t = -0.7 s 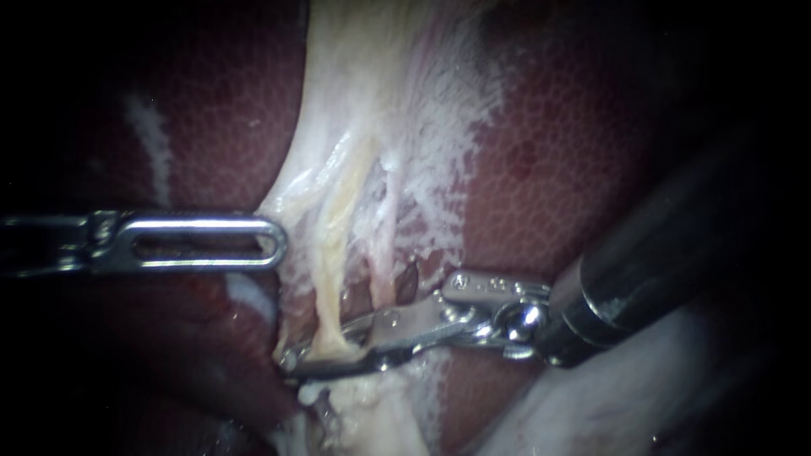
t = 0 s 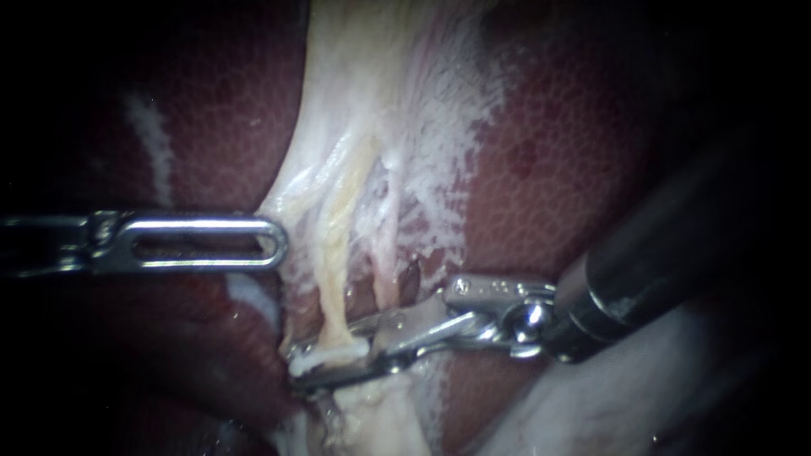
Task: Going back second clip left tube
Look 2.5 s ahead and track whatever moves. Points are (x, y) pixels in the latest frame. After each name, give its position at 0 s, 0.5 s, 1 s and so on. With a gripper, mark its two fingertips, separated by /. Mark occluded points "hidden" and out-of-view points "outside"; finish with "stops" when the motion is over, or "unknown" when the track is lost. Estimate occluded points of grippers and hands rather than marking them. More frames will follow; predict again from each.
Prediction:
white surgical clip: (328, 356) (340, 342) (342, 343) (344, 343) (347, 342) (353, 340)
right gripper: (288, 347)/(295, 386) (290, 319)/(309, 391) (363, 284)/(380, 365) (437, 249)/(451, 340) (485, 211)/(498, 304) (490, 209)/(504, 301)

